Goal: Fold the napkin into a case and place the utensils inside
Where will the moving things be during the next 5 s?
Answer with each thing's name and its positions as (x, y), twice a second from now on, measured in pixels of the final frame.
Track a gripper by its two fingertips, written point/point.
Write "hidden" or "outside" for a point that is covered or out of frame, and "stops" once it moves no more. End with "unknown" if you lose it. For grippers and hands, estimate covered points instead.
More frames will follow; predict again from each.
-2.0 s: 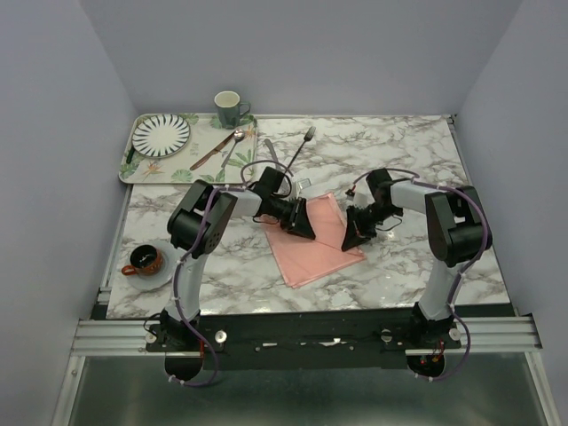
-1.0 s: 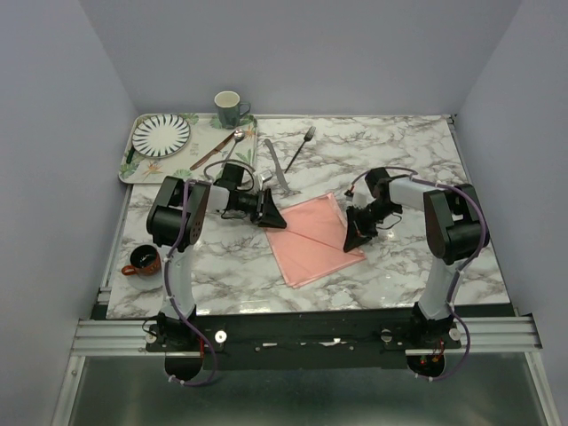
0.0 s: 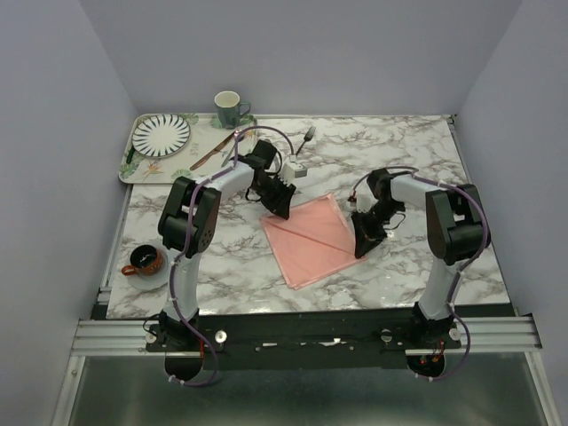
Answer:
pink cloth napkin: (312, 241) (313, 258) (313, 258) (313, 258) (314, 257) (312, 258) (310, 258) (310, 258) (309, 258) (307, 260) (304, 262)
robot's left gripper: (285, 215)/(288, 218) (278, 245)/(280, 248) (298, 209)/(300, 217) (348, 211)/(344, 224) (345, 228)/(342, 236) (339, 235)/(339, 235) (338, 235)/(338, 235) (337, 234)/(337, 234) (337, 231)/(335, 236) (292, 193)/(293, 207) (280, 206)/(285, 216)
robot's right gripper: (357, 256)/(359, 256) (355, 245)/(360, 245) (362, 235)/(373, 236) (366, 235)/(377, 239) (366, 237)/(376, 242) (364, 235)/(374, 240) (355, 232)/(365, 239) (351, 239)/(357, 243) (354, 240)/(354, 240) (350, 243)/(350, 243) (348, 245)/(348, 245)

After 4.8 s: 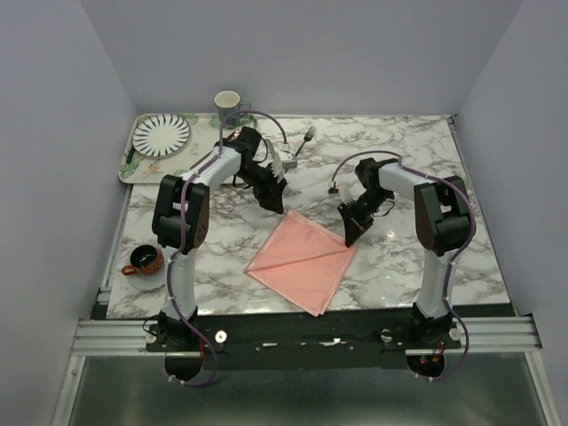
robot's left gripper: (280, 200)/(284, 212) (281, 216)/(287, 222) (287, 215)/(293, 217) (292, 216)/(296, 217) (290, 216)/(296, 218) (288, 208)/(294, 212) (288, 220)/(295, 222) (288, 218)/(295, 220) (288, 212)/(294, 213) (290, 212)/(290, 212) (289, 212)/(289, 212)

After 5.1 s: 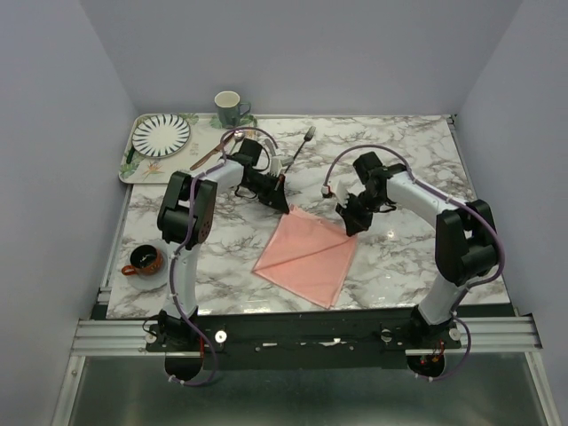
pink cloth napkin: (307, 256) (310, 244) (315, 221) (329, 162) (330, 200) (321, 217) (320, 225) (322, 226) (322, 229) (320, 234) (318, 239)
robot's left gripper: (289, 211)/(289, 211) (289, 196)/(289, 196) (288, 192)/(288, 192) (297, 115)/(297, 115) (290, 217)/(290, 217) (287, 245)/(287, 245) (282, 241)/(273, 253) (290, 216)/(290, 226) (292, 220)/(296, 225) (289, 253)/(293, 259) (280, 204)/(285, 210)
robot's right gripper: (348, 234)/(348, 234) (355, 222)/(355, 222) (355, 215)/(355, 215) (372, 131)/(372, 131) (360, 226)/(360, 226) (358, 243)/(358, 243) (358, 263)/(356, 235) (357, 242)/(362, 236) (353, 255)/(358, 254) (358, 247)/(369, 244) (365, 248)/(378, 249)

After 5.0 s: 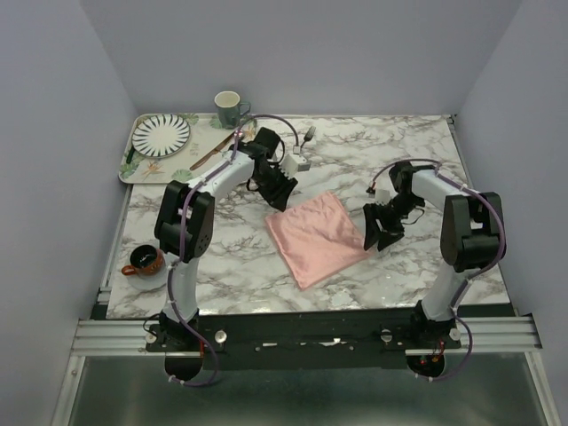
pink cloth napkin: (318, 239) (312, 248) (310, 249) (310, 249) (310, 249) (307, 249) (303, 250) (299, 252) (299, 252) (299, 247) (298, 244)
robot's left gripper: (280, 204)/(285, 210) (269, 240)/(271, 243) (273, 251)/(278, 260) (279, 220)/(285, 228) (277, 228)/(283, 235) (272, 220)/(279, 226) (266, 219)/(274, 221) (271, 222)/(274, 222) (273, 235)/(274, 235) (274, 221)/(274, 221) (275, 224)/(275, 224)
robot's right gripper: (365, 248)/(378, 249) (367, 250)/(367, 250) (353, 222)/(360, 220) (351, 222)/(362, 224) (352, 224)/(352, 224) (350, 221)/(350, 221) (341, 226)/(341, 226) (335, 227)/(335, 227) (335, 226)/(335, 226) (340, 226)/(340, 226) (342, 222)/(342, 222)

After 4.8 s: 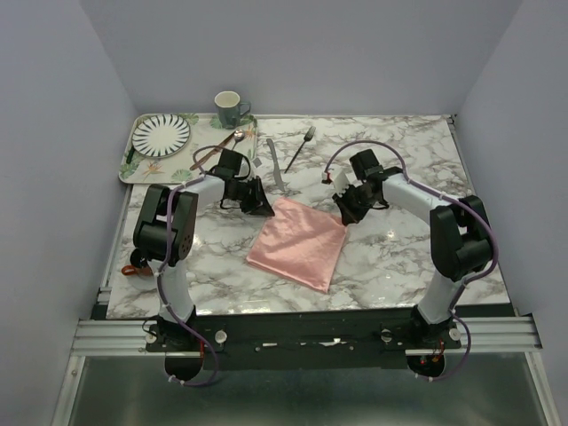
pink cloth napkin: (298, 244) (298, 245) (296, 248) (294, 252) (292, 254) (289, 249) (289, 238) stops
robot's left gripper: (274, 213)/(274, 213) (278, 231)/(278, 231) (280, 231)/(280, 231) (280, 231)/(280, 231) (258, 229)/(258, 229) (258, 242)/(258, 242) (257, 216)/(257, 216) (264, 224)/(264, 224) (269, 231)/(269, 231) (270, 230)/(270, 230) (269, 221)/(269, 221)
robot's right gripper: (343, 222)/(343, 222) (338, 223)/(338, 223) (332, 244)/(332, 244) (337, 253)/(337, 253) (333, 248)/(333, 248) (329, 243)/(329, 243) (330, 225)/(330, 225) (329, 225)/(329, 225) (326, 228)/(326, 228) (329, 240)/(329, 240) (328, 239)/(328, 239)

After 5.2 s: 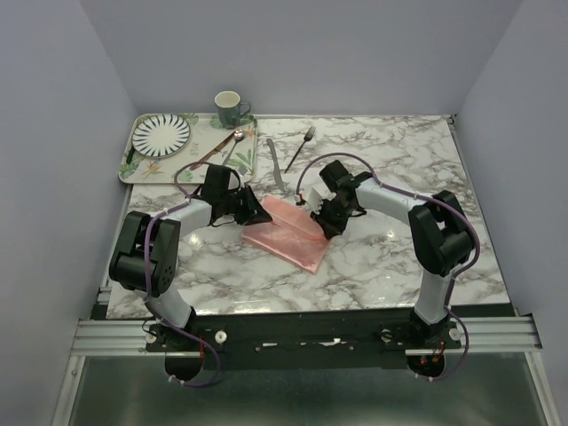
robot's left gripper: (271, 219)/(272, 218) (272, 232)/(272, 232) (271, 230)/(271, 230) (276, 203)/(276, 203) (278, 216)/(278, 216) stops
robot's right gripper: (327, 237)/(327, 237) (321, 234)/(321, 234) (324, 243)/(324, 243) (324, 239)/(324, 239) (326, 233)/(327, 231) (332, 228)/(336, 221) (327, 223)/(332, 222) (323, 228)/(329, 229) (326, 226)/(332, 227) (327, 222)/(330, 223) (325, 222)/(329, 223)

